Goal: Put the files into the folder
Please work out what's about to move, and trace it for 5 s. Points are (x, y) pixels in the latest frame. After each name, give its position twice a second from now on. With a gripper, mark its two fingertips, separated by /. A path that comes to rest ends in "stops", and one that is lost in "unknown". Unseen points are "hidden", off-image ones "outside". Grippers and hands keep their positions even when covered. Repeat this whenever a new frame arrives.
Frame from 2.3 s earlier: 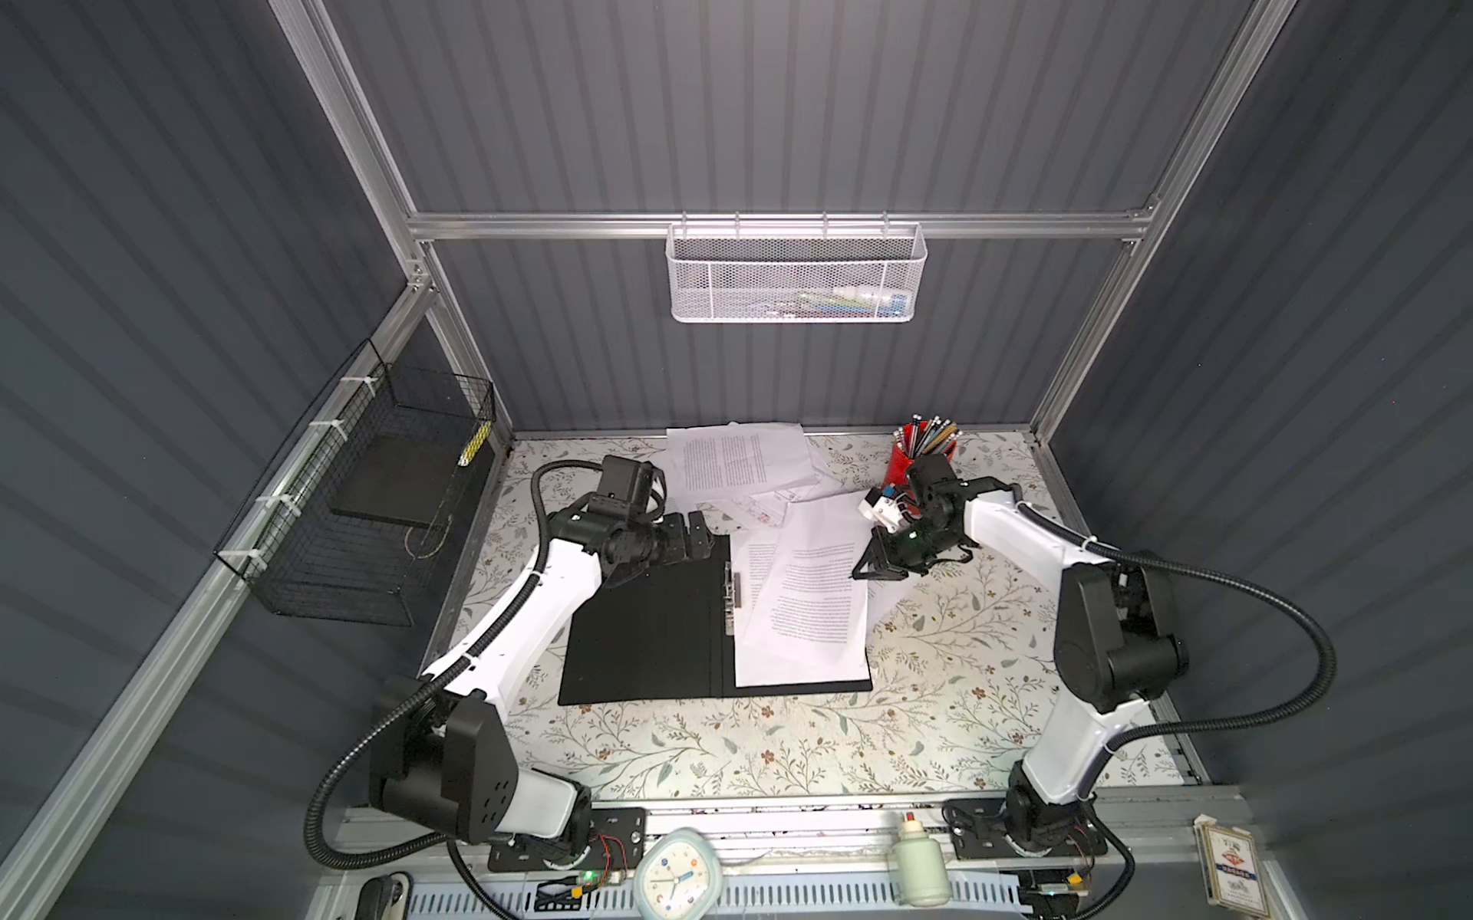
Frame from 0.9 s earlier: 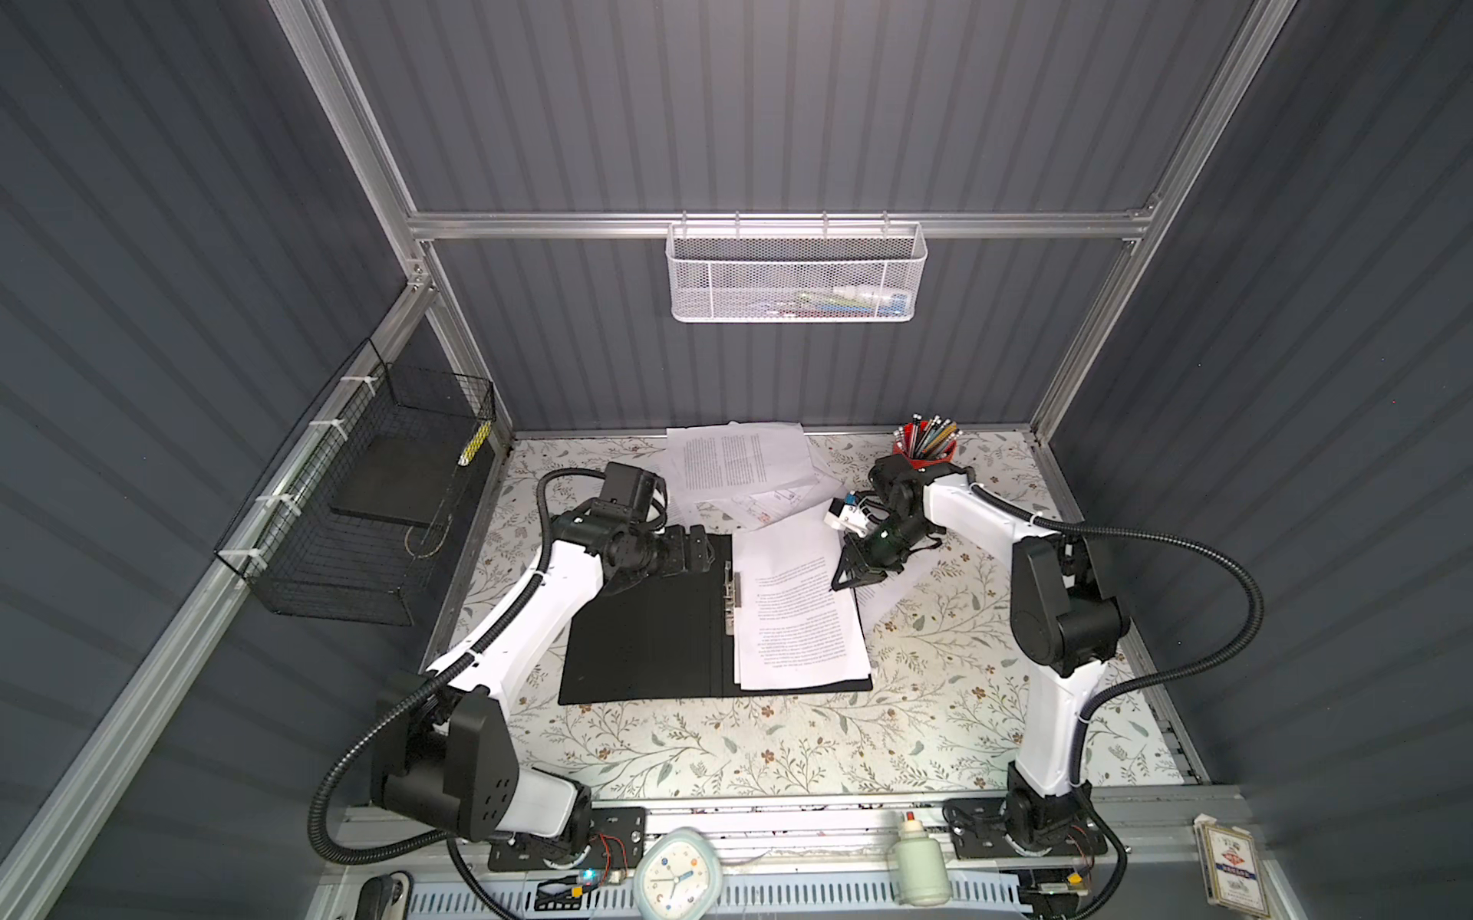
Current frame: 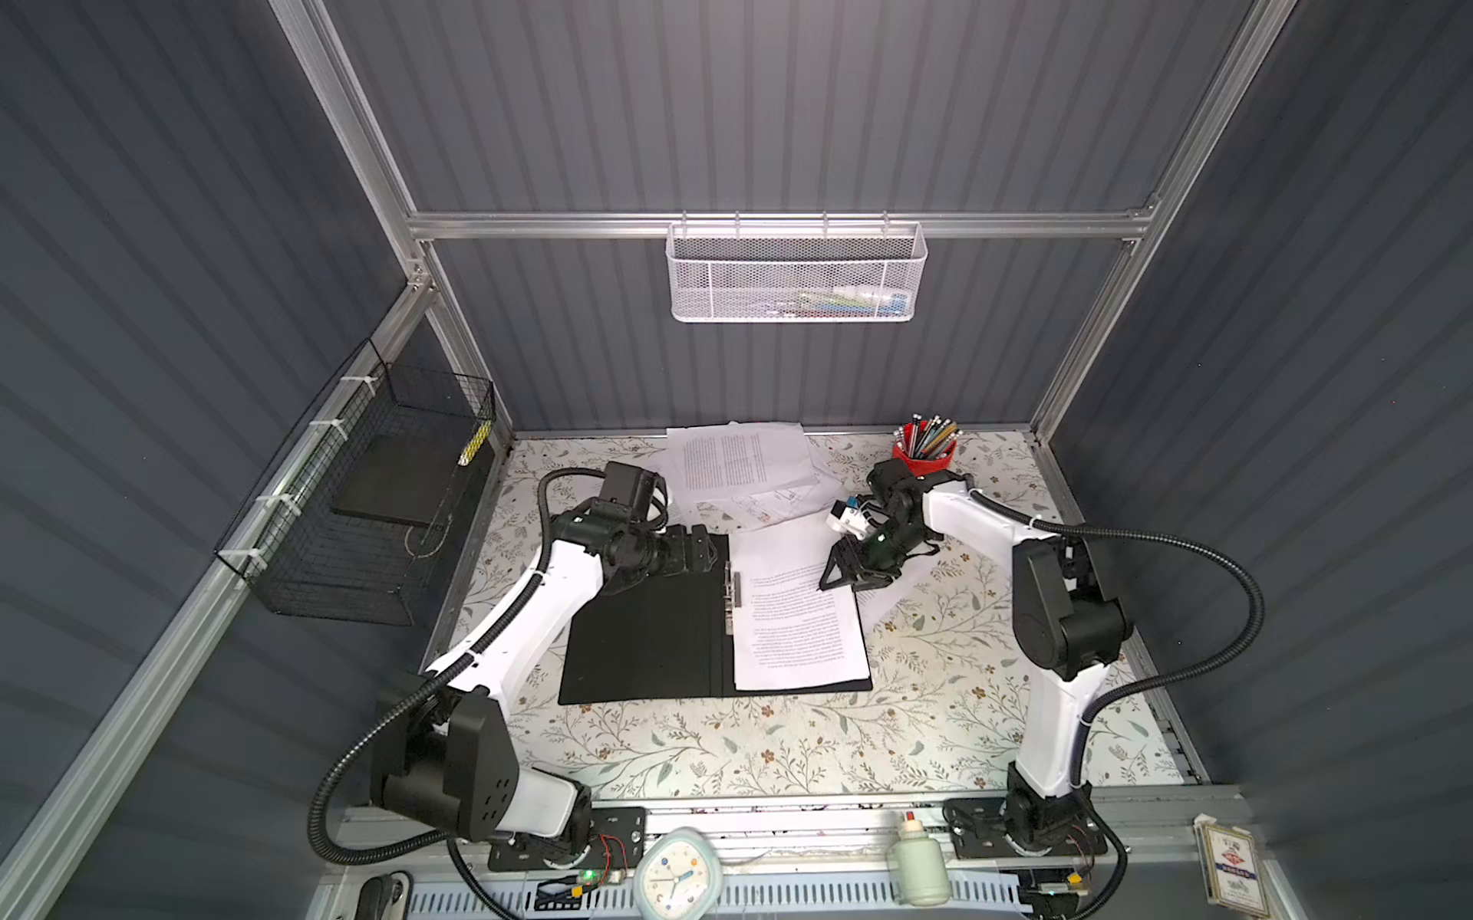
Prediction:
robot's left gripper: (660, 565)/(713, 555) (675, 549)/(728, 540) (781, 539)/(836, 541) (860, 552)/(912, 555) (865, 563)/(916, 563) (860, 578)/(910, 578) stops
robot's right gripper: (820, 587)/(841, 590) (845, 563)/(891, 566) (903, 525)/(952, 539) (939, 515)/(978, 545) (919, 524)/(948, 557) (901, 529)/(927, 562) (878, 537)/(900, 569) (898, 534)/(931, 565) (907, 534)/(944, 564) (896, 529)/(926, 563) (884, 548)/(903, 579)

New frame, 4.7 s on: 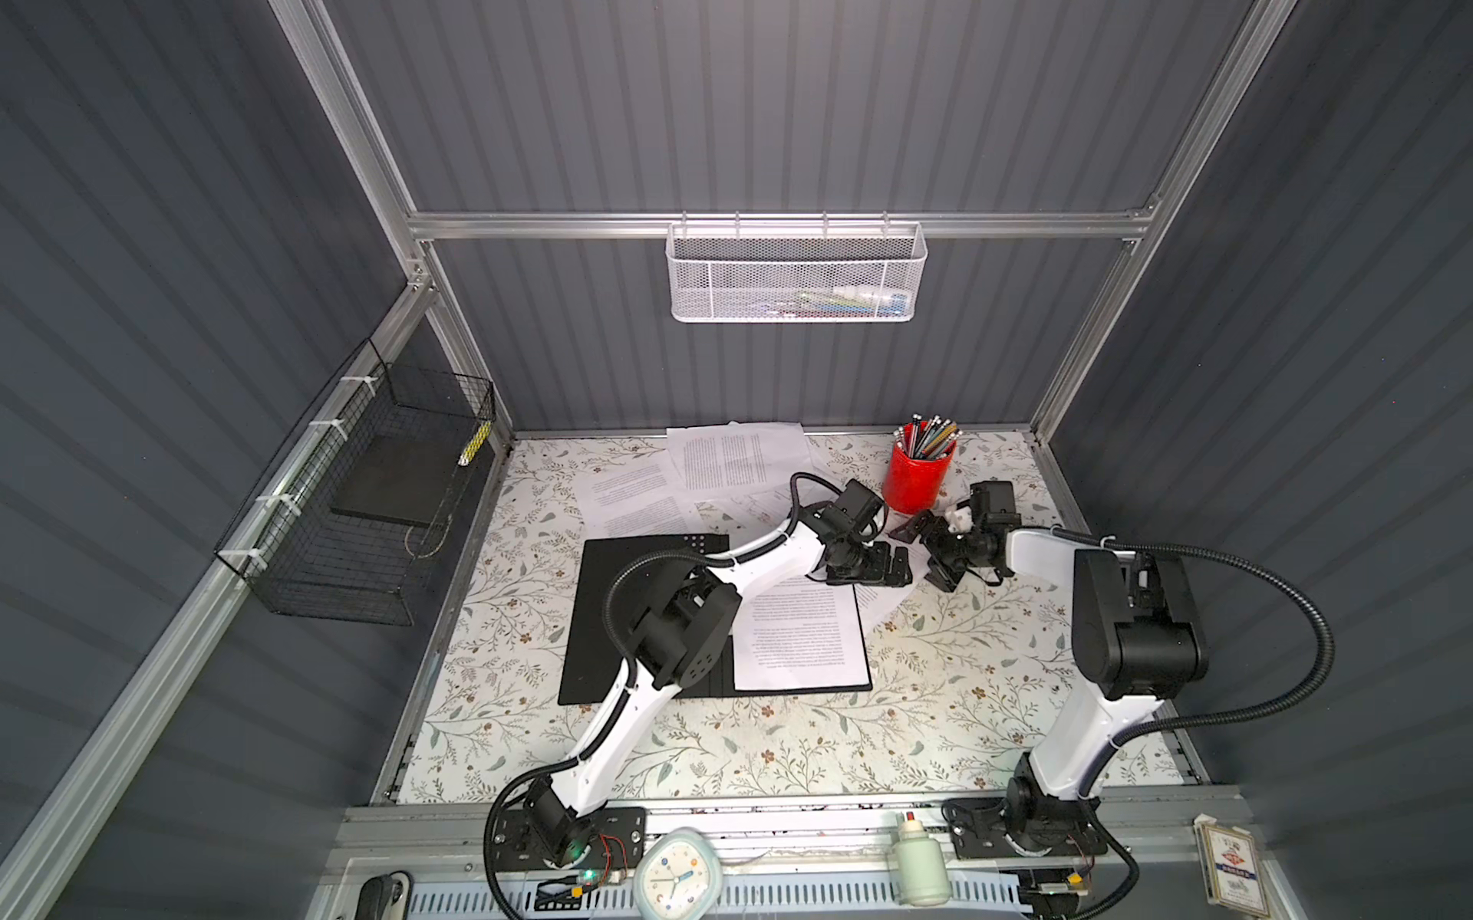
printed text sheet: (875, 568) (875, 568) (889, 566) (886, 536) (854, 567) (822, 598) (802, 596) (795, 596) stops
robot's left gripper: (862, 580)/(911, 581) (861, 587)/(910, 589) (868, 575)/(917, 576) (736, 489)/(789, 484) (668, 527)/(726, 523) (657, 536)/(714, 531) (658, 543)/(714, 538) (659, 546)/(715, 541) (661, 548)/(717, 543) (662, 549)/(718, 543) (674, 551)/(728, 546)
robot's right gripper: (889, 535)/(916, 571) (889, 560)/(898, 578) (911, 557)/(912, 558) (903, 496)/(905, 497) (839, 508)/(840, 508) (831, 546)/(832, 546) (813, 541)/(814, 541) (804, 542)/(806, 542) (801, 554)/(802, 554) (798, 549)/(799, 549) (790, 548)/(806, 550)

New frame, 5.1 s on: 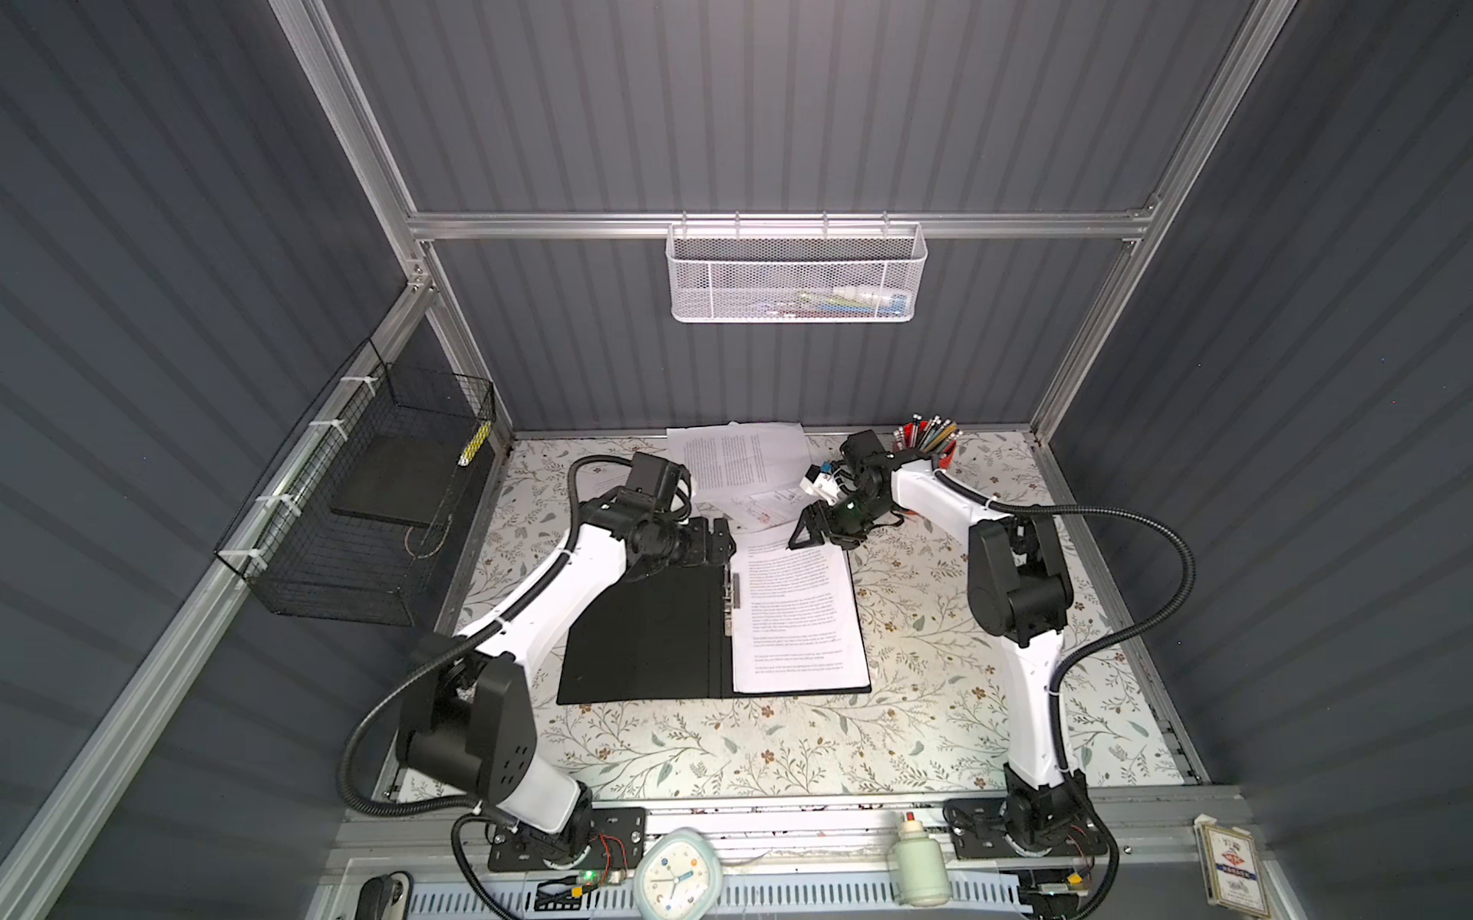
black folder: (718, 614) (718, 614) (718, 614) (715, 628) (708, 646) stops
printed text sheet: (796, 607) (796, 607) (796, 607) (796, 625) (790, 642) stops
printed text sheet: (642, 508) (642, 508) (642, 508) (642, 508) (642, 508) (642, 508) (642, 508) (642, 508) (642, 508) (654, 511) (674, 511)
robot's left gripper: (680, 554)/(733, 548) (724, 524)/(771, 517) (741, 529)/(785, 523) (747, 545)/(791, 542) (738, 549)/(784, 542) (627, 504)/(673, 482) (577, 536)/(619, 511) (569, 506)/(608, 484) (579, 490)/(615, 471) (599, 501)/(628, 482) (627, 513)/(648, 494)
robot's right gripper: (788, 546)/(811, 549) (826, 537)/(864, 548) (828, 565)/(865, 580) (823, 583)/(859, 600) (816, 590)/(851, 607) (807, 556)/(843, 570) (793, 564)/(828, 578) (790, 574)/(826, 588) (791, 578)/(826, 593) (786, 575)/(818, 589) (784, 573)/(813, 588)

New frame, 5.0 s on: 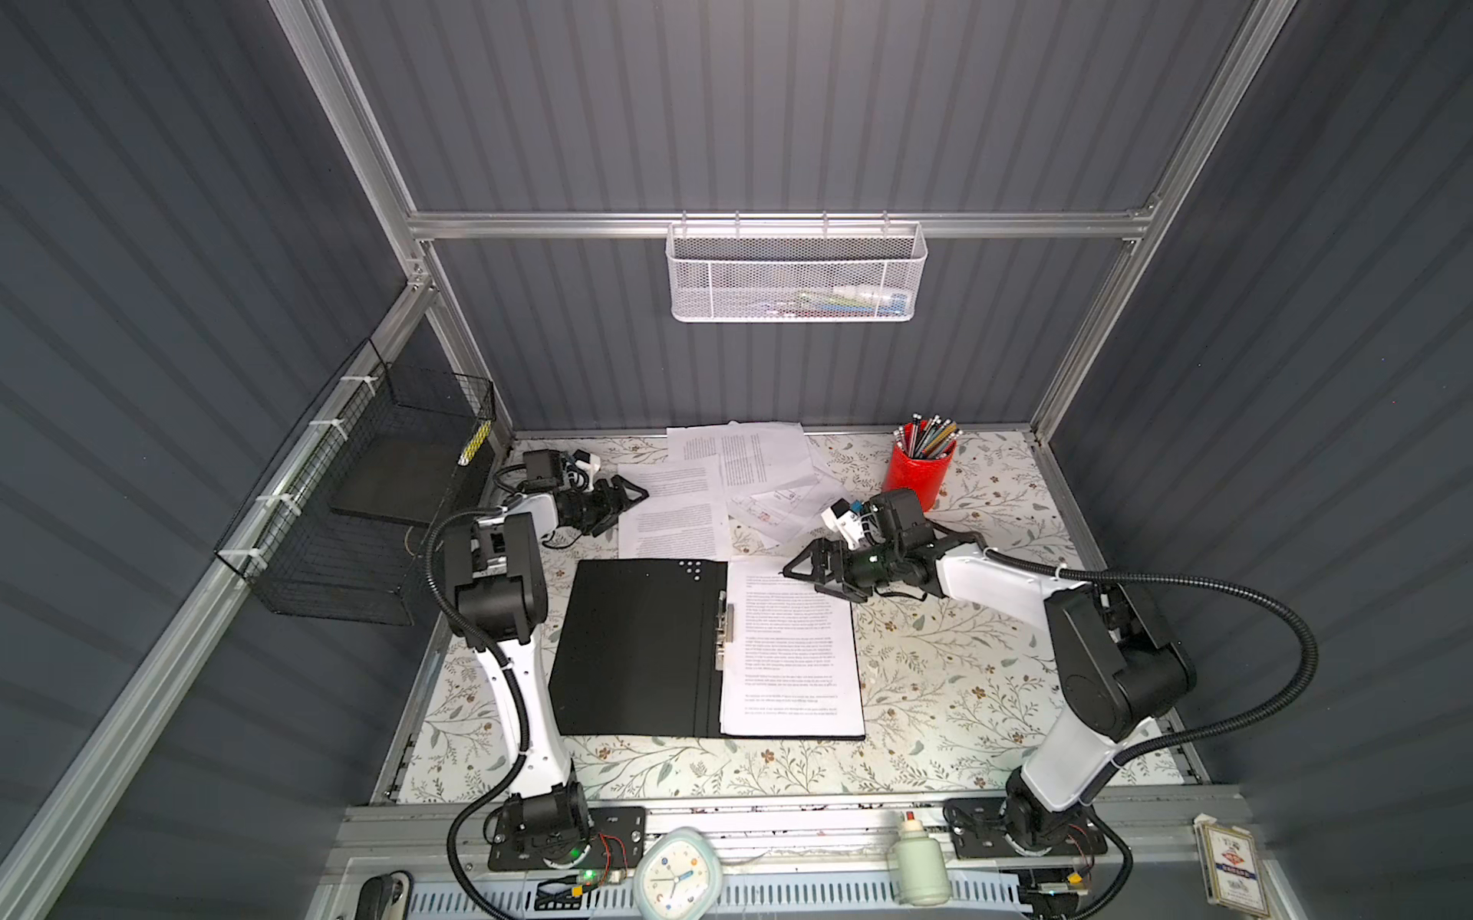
printed text sheet: (674, 511) (681, 501) (677, 485) (653, 418) (717, 443) (804, 440) (816, 472) (813, 481) (809, 477) (805, 485) (801, 512)
robot's left gripper: (627, 513)/(648, 494) (646, 521)/(658, 509) (645, 492)/(645, 492) (641, 416)/(641, 416) (755, 456)/(756, 456) (819, 448)/(820, 448) (793, 478)/(794, 478) (776, 475)/(776, 475) (767, 473)/(768, 472) (763, 477)/(763, 477) (743, 497)/(755, 491)
robot's right gripper: (784, 573)/(813, 588) (783, 572)/(812, 586) (792, 568)/(825, 578) (834, 526)/(871, 535) (860, 512)/(891, 526) (859, 496)/(877, 503) (843, 469)/(840, 474) (841, 476)/(838, 481) (838, 482)/(836, 488) (837, 485)/(836, 489) (833, 504)/(833, 504)

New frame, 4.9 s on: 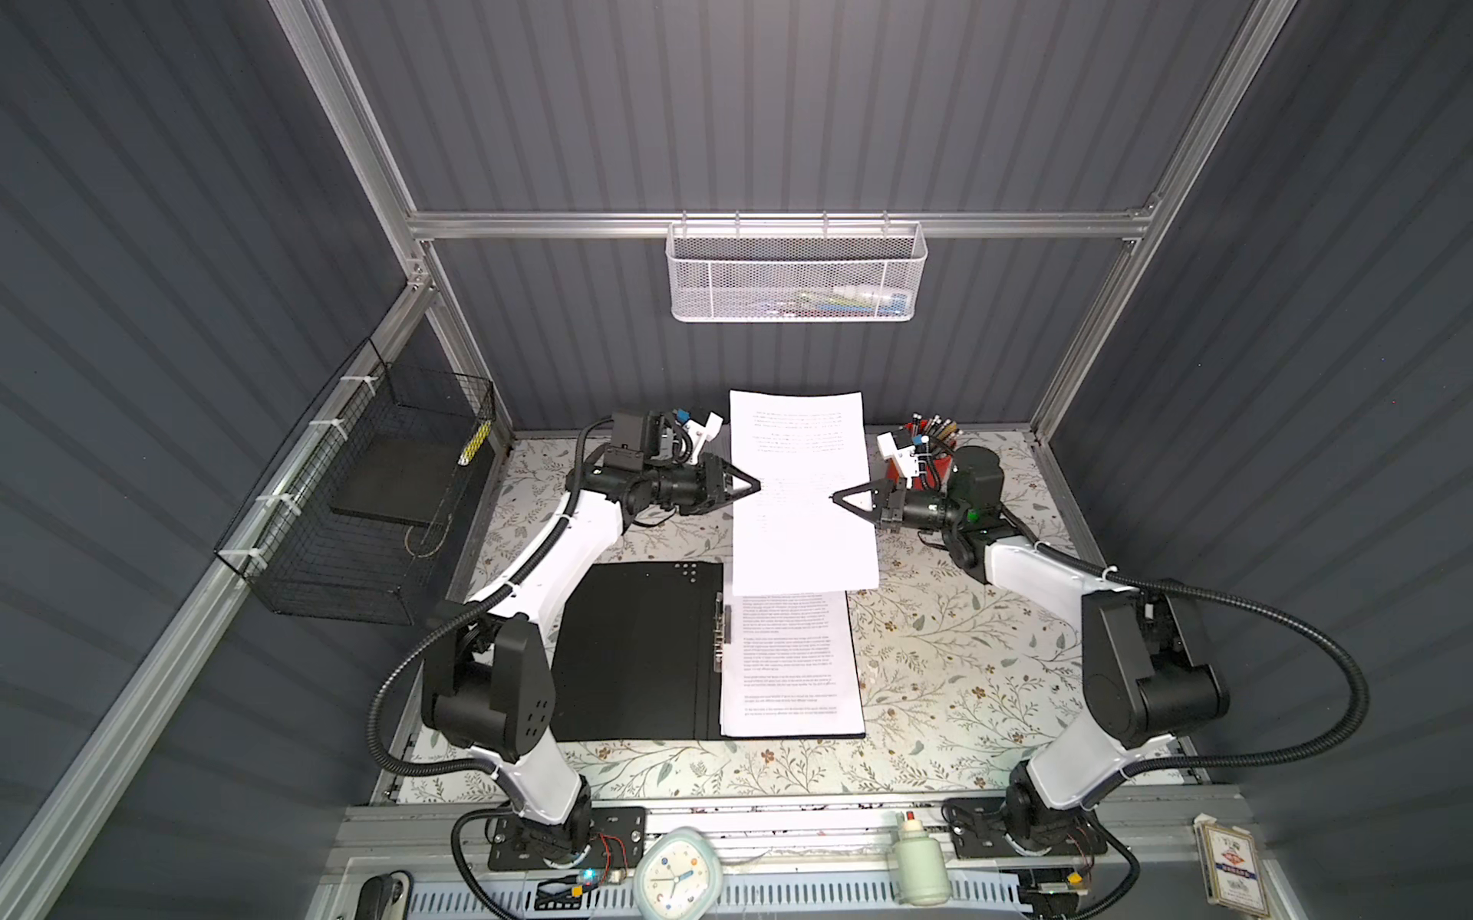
printed text sheet: (801, 492) (801, 592) (795, 627) (790, 638) stops
robot's left gripper: (751, 490)/(758, 485) (666, 516)/(708, 506) (649, 553)/(701, 543) (650, 556)/(702, 547) (655, 556)/(706, 547) (655, 556)/(706, 547) (670, 552)/(717, 537) (721, 567)/(756, 545) (768, 554)/(787, 533) (782, 534)/(791, 521) (787, 522)/(788, 521)
robot's right gripper: (833, 499)/(833, 499) (830, 585)/(831, 586) (826, 628)/(827, 629) (818, 637)/(819, 638) (815, 635)/(816, 635) (810, 636)/(816, 641) (815, 623)/(844, 640) (838, 592)/(880, 613) (858, 564)/(895, 585) (878, 559)/(911, 582) (882, 562)/(915, 585)

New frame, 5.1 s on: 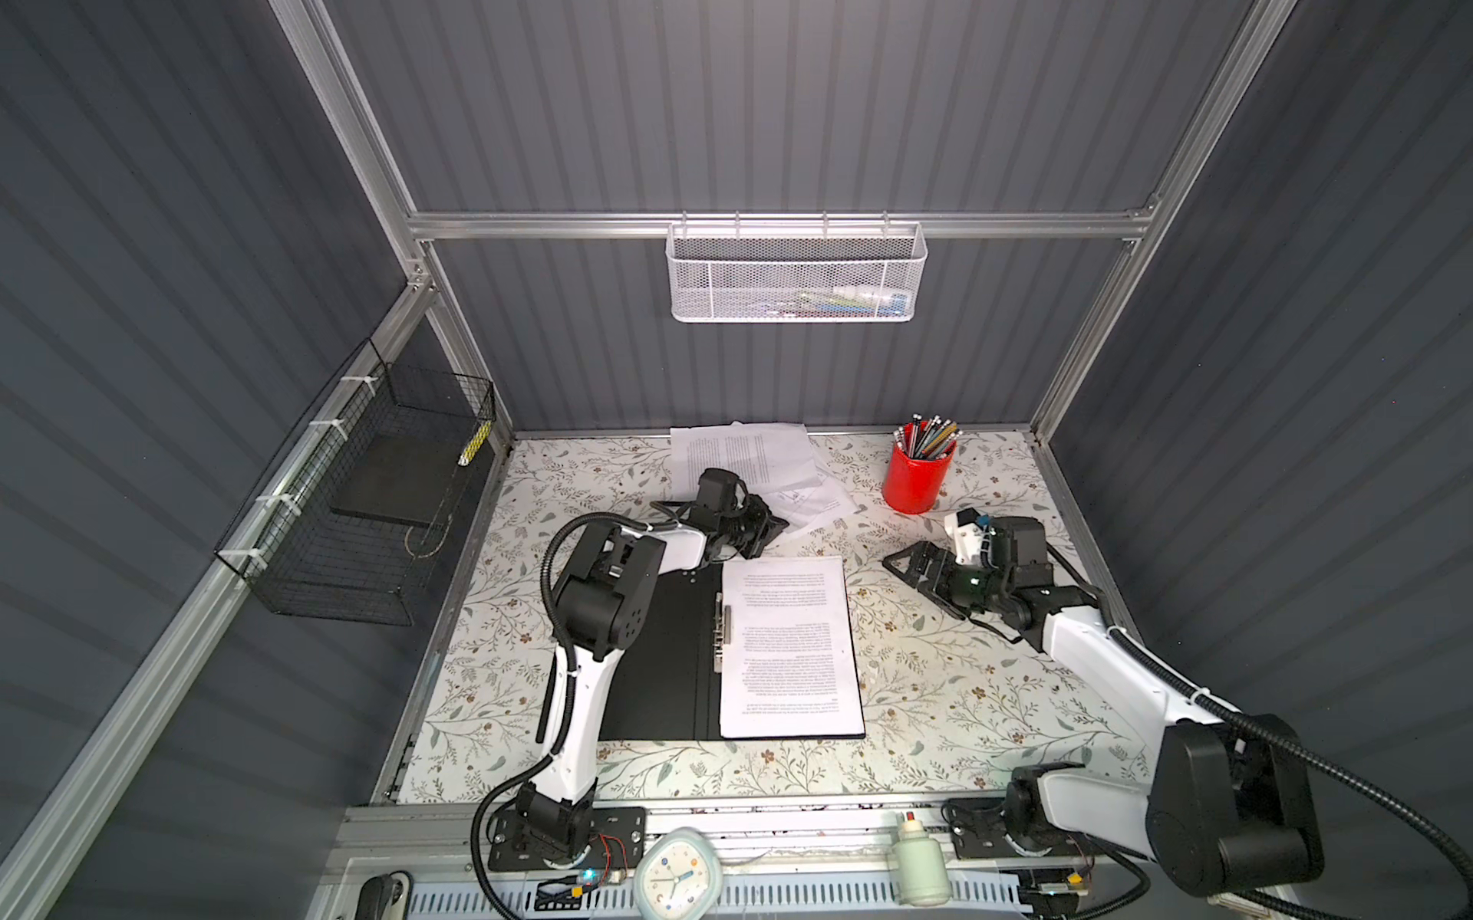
sheet with technical drawing: (780, 490) (794, 483) (815, 488) (874, 512) (914, 537) (910, 553) (894, 567) (884, 582) (877, 593) (879, 592) (867, 589)
printed text sheet: (741, 460) (755, 458) (766, 458) (778, 468) (773, 473) stops
robot's left gripper: (789, 523)/(789, 523) (801, 508)/(801, 508) (815, 480)/(815, 480) (873, 469)/(873, 469) (935, 510)/(935, 509) (897, 553)/(897, 553) (871, 591)/(871, 591) (842, 614)/(843, 614) (834, 627)/(834, 626) (833, 626)/(833, 625) (799, 617)/(810, 610)
robot's right gripper: (885, 562)/(918, 586) (904, 547)/(932, 578) (909, 541)/(932, 575) (948, 526)/(962, 567) (955, 535)/(955, 579) (939, 546)/(932, 587) (928, 542)/(921, 576) (924, 548)/(919, 578) (917, 557)/(918, 574) (915, 569)/(915, 571) (902, 553)/(902, 555)

